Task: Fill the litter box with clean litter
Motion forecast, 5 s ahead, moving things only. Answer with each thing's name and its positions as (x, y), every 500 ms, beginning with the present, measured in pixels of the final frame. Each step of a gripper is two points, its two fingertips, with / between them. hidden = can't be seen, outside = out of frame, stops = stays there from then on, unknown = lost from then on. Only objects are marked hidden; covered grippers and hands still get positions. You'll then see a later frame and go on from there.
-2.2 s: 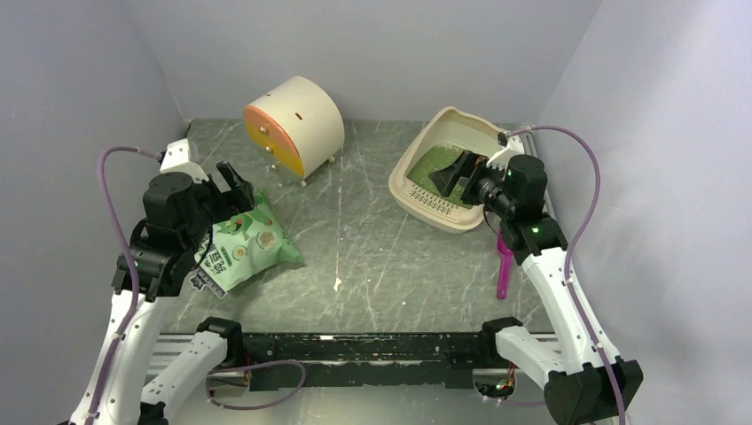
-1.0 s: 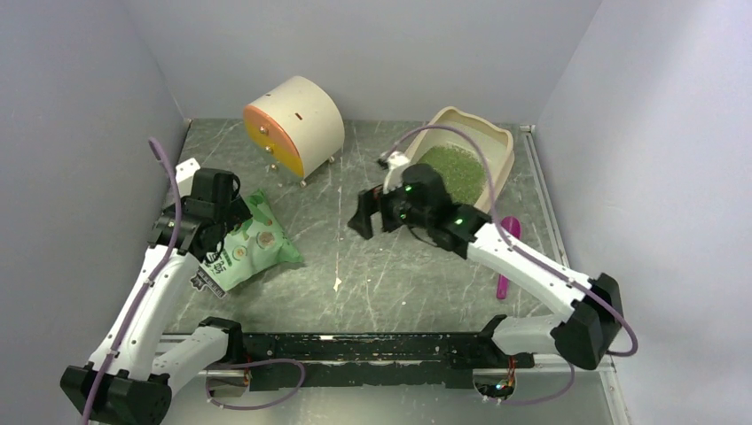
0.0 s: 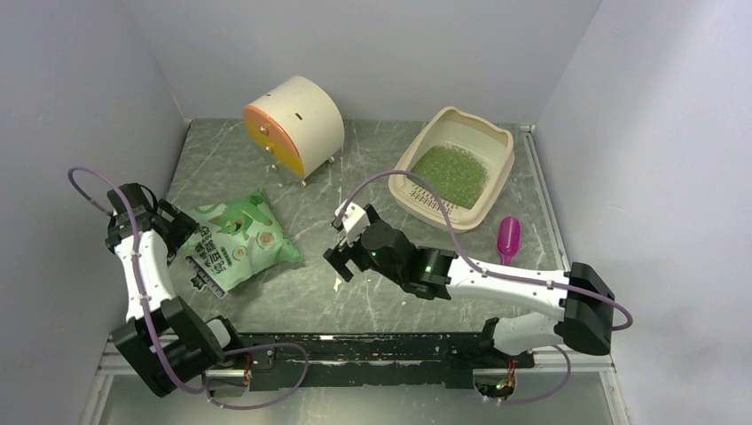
green litter bag: (241, 242) (242, 241) (246, 237) (260, 224) (281, 221) (295, 237) (296, 239) (303, 232) stops
white bag clip with black pattern: (206, 279) (206, 276) (208, 266) (231, 244) (269, 237) (294, 247) (298, 240) (312, 219) (316, 213) stops
robot's left gripper: (170, 262)/(194, 234) (188, 247)/(209, 222) (202, 222)/(205, 220) (230, 190)/(231, 189) (264, 185)/(264, 184) (274, 202)/(275, 201) (281, 204)/(281, 203) (264, 182)/(288, 157) (242, 158)/(279, 168) (263, 159)/(283, 190) (288, 151)/(297, 184)
robot's right gripper: (331, 255)/(357, 226) (336, 257)/(361, 229) (337, 258)/(361, 230) (327, 252)/(354, 225) (302, 235)/(329, 209) (293, 283)/(311, 244) (298, 258)/(312, 239) (305, 238)/(314, 225) (312, 233)/(320, 221) (313, 236)/(321, 223) (315, 239)/(322, 226)

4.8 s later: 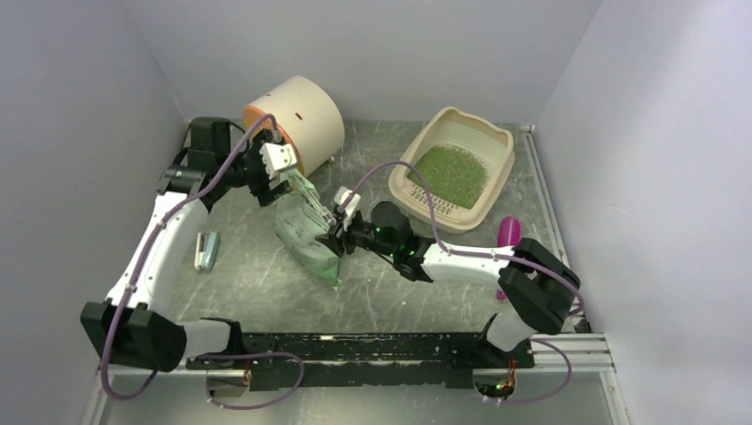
green litter bag: (307, 229) (305, 232) (305, 235) (307, 239) stops
white bag clip with black pattern: (317, 210) (315, 216) (315, 217) (315, 219) (315, 221) (316, 221) (316, 221) (316, 220) (335, 227) (377, 245) (383, 281)
robot's left gripper: (282, 157)/(292, 189) (296, 155)/(300, 187) (293, 170)/(297, 202) (300, 186)/(302, 210) (300, 206)/(300, 207) (299, 211)/(300, 212) (300, 211)/(300, 212) (300, 211)/(301, 212) (299, 211)/(300, 212) (296, 212)/(297, 213) (295, 215)/(295, 216)
robot's right gripper: (315, 237)/(323, 225) (312, 245)/(319, 231) (312, 246)/(318, 231) (315, 244)/(320, 232) (317, 241)/(322, 232) (311, 227)/(320, 212) (310, 231)/(325, 209) (309, 232)/(324, 212) (323, 217)/(325, 214) (379, 232)/(381, 230) (379, 268)/(382, 267)

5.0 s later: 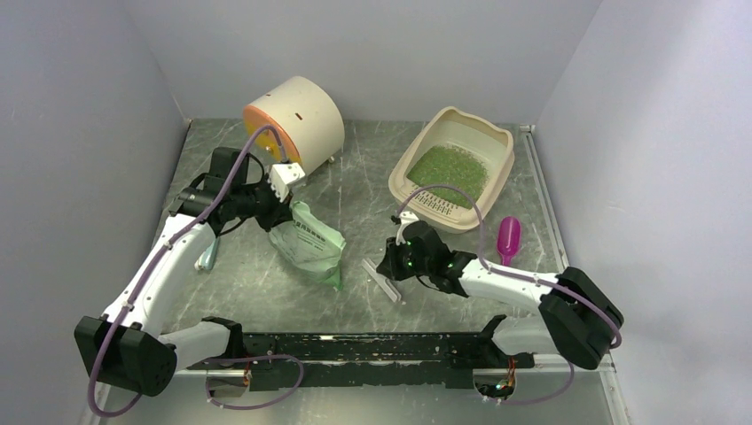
green litter bag: (309, 244) (309, 244) (309, 245) (310, 245) (322, 237) (328, 245) (334, 255) stops
robot's left gripper: (295, 215)/(295, 216) (295, 216)/(295, 217) (295, 216)/(296, 218) (293, 211)/(300, 222) (290, 174)/(307, 205) (287, 160)/(298, 192) (323, 195)/(319, 225) (308, 190)/(309, 225) (309, 199)/(311, 231) (320, 210)/(317, 242) (320, 227)/(320, 228)
robot's right gripper: (379, 268)/(382, 267) (373, 251)/(390, 243) (322, 244)/(337, 220) (318, 236)/(318, 236) (343, 230)/(343, 230) (344, 240)/(344, 240) stops

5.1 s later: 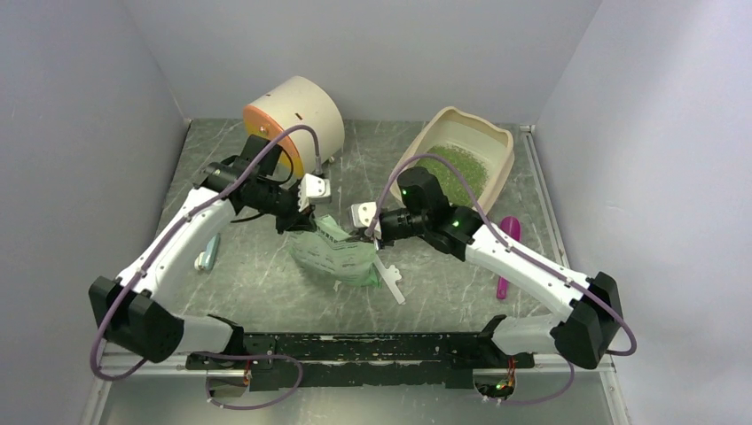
green litter bag: (334, 252) (325, 251) (317, 251) (316, 259) (317, 262) (318, 264) (319, 263) (322, 251) (325, 249) (326, 253) (326, 258)
robot's left gripper: (316, 226)/(316, 227) (297, 228)/(298, 230) (294, 227)/(295, 229) (273, 176)/(298, 208) (307, 194)/(313, 229) (311, 217)/(316, 249) (308, 240)/(308, 245) (306, 224)/(306, 225) (300, 219)/(301, 220) (302, 228)/(302, 229) (303, 231)/(303, 232)
robot's right gripper: (346, 238)/(345, 238) (322, 232)/(324, 199) (299, 245)/(302, 221) (308, 239)/(308, 238) (320, 239)/(320, 238) (321, 237)/(321, 236) (322, 233)/(322, 232) (327, 219)/(337, 194) (356, 186)/(377, 156) (337, 226)/(341, 196) (333, 231)/(333, 231)

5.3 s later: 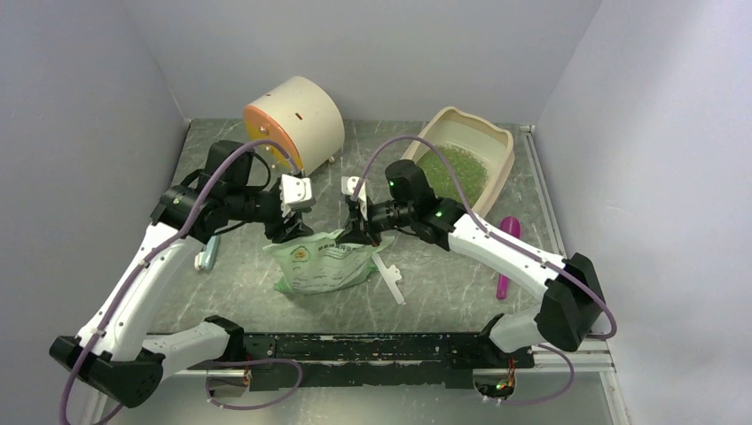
beige litter box: (452, 169) (452, 169) (452, 169) (452, 169) (452, 169) (452, 169) (452, 169) (452, 169) (452, 169) (444, 184) (433, 203)
robot's left gripper: (313, 212)/(315, 233) (315, 225)/(316, 251) (321, 244)/(321, 246) (314, 250)/(314, 251) stops
robot's right gripper: (336, 239)/(336, 239) (334, 232)/(334, 232) (337, 237)/(337, 237) (363, 202)/(382, 181) (366, 238)/(381, 223) (356, 239)/(362, 232) (352, 209)/(374, 196) (410, 144)/(442, 147) (418, 182)/(444, 186) (402, 201)/(425, 201) (408, 245)/(433, 243)

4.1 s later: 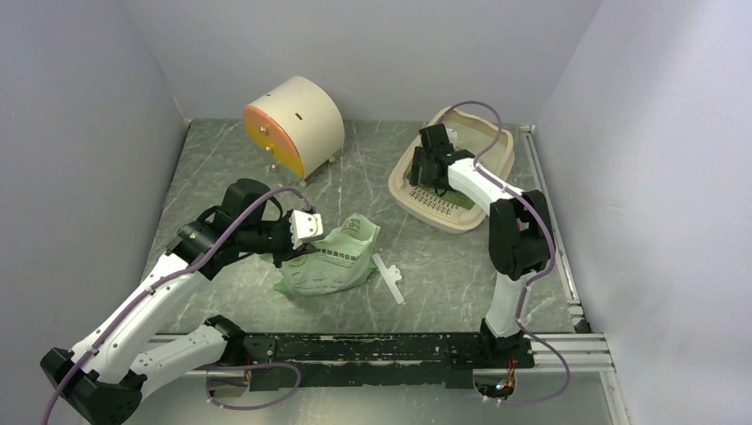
green litter bag: (330, 258) (330, 259) (330, 260) (330, 262) (330, 265) (329, 267) (329, 268) (327, 272) (325, 272) (325, 250) (330, 242)
white bag clip with black pattern: (388, 278) (387, 283) (387, 287) (387, 289) stops
beige litter box: (452, 169) (441, 189) (430, 208) (425, 216) stops
magenta scoop: hidden hidden (506, 254) (506, 254) (506, 254) (504, 254) (501, 249) (508, 227) (513, 189) (490, 176) (483, 176)
robot's left gripper: (317, 248)/(317, 249) (316, 249)/(316, 250) (314, 250)/(314, 251) (315, 251)/(315, 252) (317, 257)/(317, 258) (317, 258)/(317, 259) (318, 255)/(318, 262) (318, 241)/(319, 273) (321, 265)/(320, 275) (329, 221)/(330, 222) (326, 215)/(327, 216)
robot's right gripper: (416, 183)/(442, 187) (400, 212)/(421, 212) (407, 240)/(434, 238) (497, 181)/(524, 201) (498, 235)/(522, 258) (498, 245)/(516, 264) (495, 254)/(504, 261) (506, 230)/(514, 237) (509, 186)/(518, 193) (482, 177)/(490, 183) (473, 176)/(481, 181)

